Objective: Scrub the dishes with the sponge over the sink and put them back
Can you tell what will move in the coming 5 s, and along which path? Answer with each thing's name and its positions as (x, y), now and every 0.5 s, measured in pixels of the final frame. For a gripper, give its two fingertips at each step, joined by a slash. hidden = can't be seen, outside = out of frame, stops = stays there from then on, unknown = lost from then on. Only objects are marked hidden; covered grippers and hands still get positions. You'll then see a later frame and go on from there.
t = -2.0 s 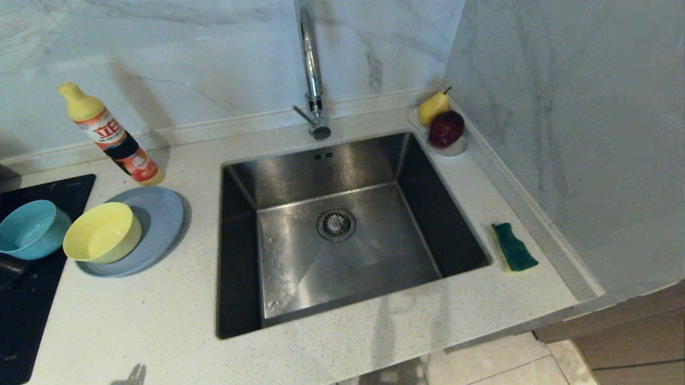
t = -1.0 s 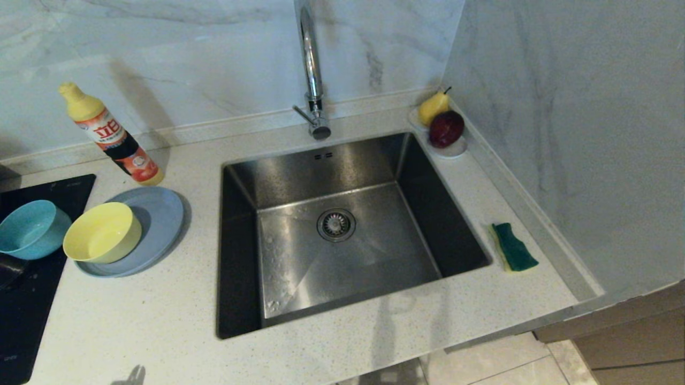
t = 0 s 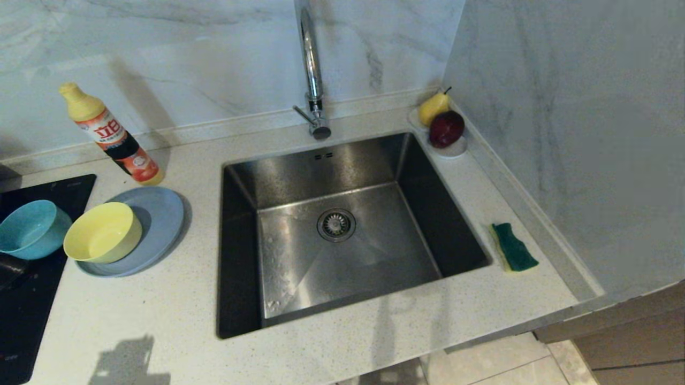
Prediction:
robot's left gripper: outside outside (107, 125)/(108, 125) (123, 140)/(143, 134) (107, 144)/(148, 129) (109, 157)/(158, 140) (101, 158)/(153, 138) (99, 168)/(151, 148) (98, 168)/(148, 147) (105, 159)/(152, 140) (116, 159)/(153, 144)

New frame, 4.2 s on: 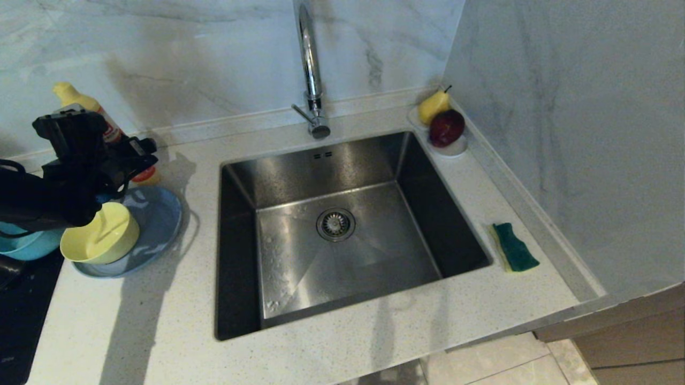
yellow dish soap bottle: (109, 136) (110, 131) (111, 126) (108, 117) (64, 62) (64, 12) (53, 4) (90, 0) (226, 0) (363, 15) (465, 98)
robot's left gripper: (100, 162)/(148, 142) (109, 162)/(155, 143) (123, 156)/(148, 145) (119, 145)/(141, 136) (83, 99)/(110, 88) (84, 56)/(120, 44) (88, 49)/(124, 38) (135, 0)/outside (261, 20)/(302, 24) (358, 64)/(403, 78) (429, 149)/(468, 175)

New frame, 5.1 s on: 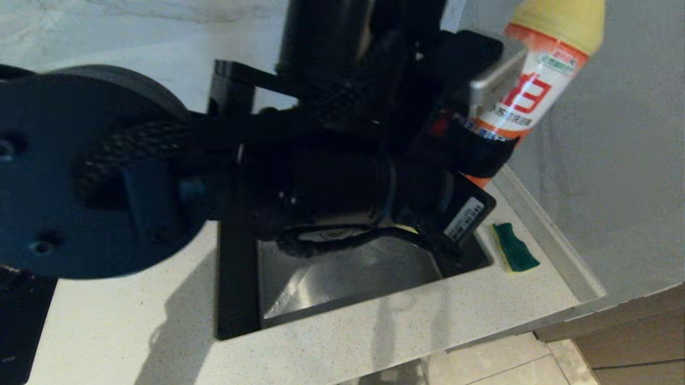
yellow dish soap bottle: (490, 124) (492, 163) (493, 203) (495, 241) (487, 247) (480, 250) (473, 251) (461, 248) (455, 243) (457, 234) (459, 235)
robot's left gripper: (446, 170)/(484, 199) (459, 205)/(486, 239) (454, 229)/(469, 264) (447, 229)/(456, 262) (443, 222)/(445, 254) (438, 220)/(437, 249) (422, 225)/(420, 252) (420, 225)/(419, 251) (410, 220)/(409, 245) (417, 202)/(414, 227) (423, 207)/(418, 232)

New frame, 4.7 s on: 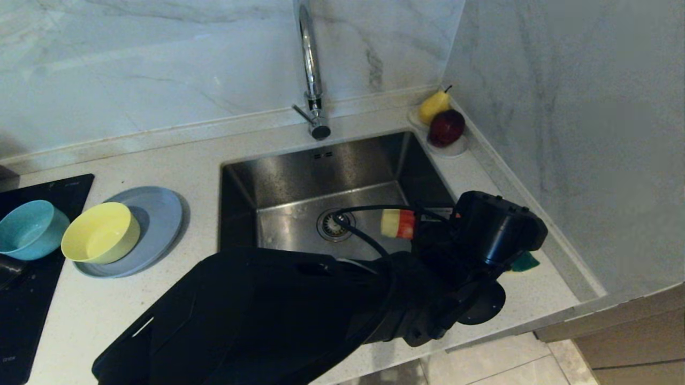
yellow dish soap bottle: (458, 231) (459, 237) (460, 243) (460, 248) stops
robot's left gripper: (418, 202)/(414, 227) (426, 209)/(420, 233) (424, 215)/(418, 239) (418, 216)/(413, 240) stops

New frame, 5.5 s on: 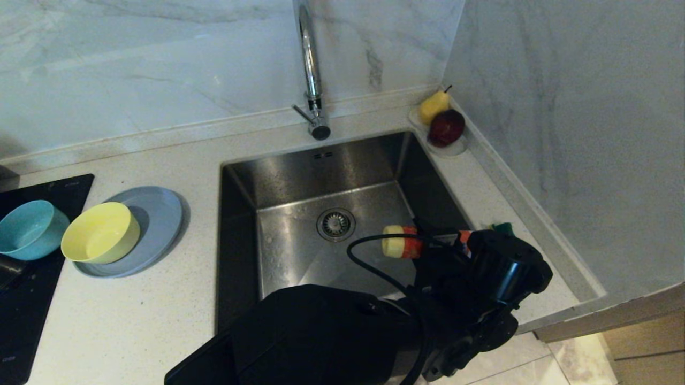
yellow dish soap bottle: (459, 252) (459, 249) (460, 221) (487, 167) (514, 112) (459, 67) (390, 23) (282, 0) (130, 0) (79, 14) (96, 38)
robot's left gripper: (417, 220)/(413, 243) (417, 219)/(413, 241) (417, 201)/(418, 223) (425, 163)/(432, 188) (435, 124)/(453, 150) (445, 73)/(480, 95) outside/(429, 6) outside outside outside (71, 51)/(106, 41)

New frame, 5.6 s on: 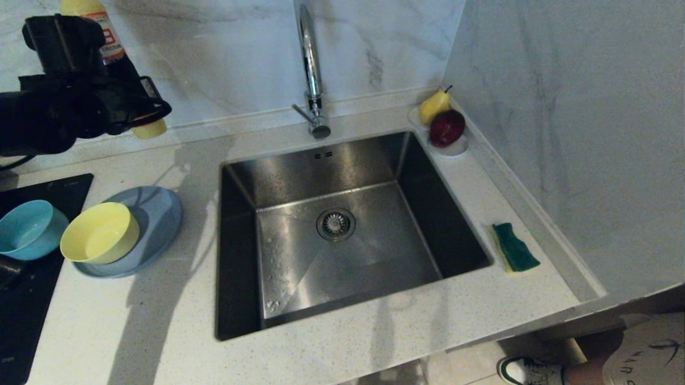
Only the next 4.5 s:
yellow dish soap bottle: (116, 66) (127, 88) (138, 103) (140, 111) (137, 115) (133, 117) (129, 119) stops
robot's left gripper: (124, 102)/(152, 95) (129, 117)/(154, 110) (136, 126)/(160, 119) (143, 134)/(165, 126) (138, 138)/(160, 131) (135, 141)/(159, 133) (124, 140)/(163, 126) (113, 129)/(158, 113) (89, 105)/(141, 86) (41, 62)/(104, 40)

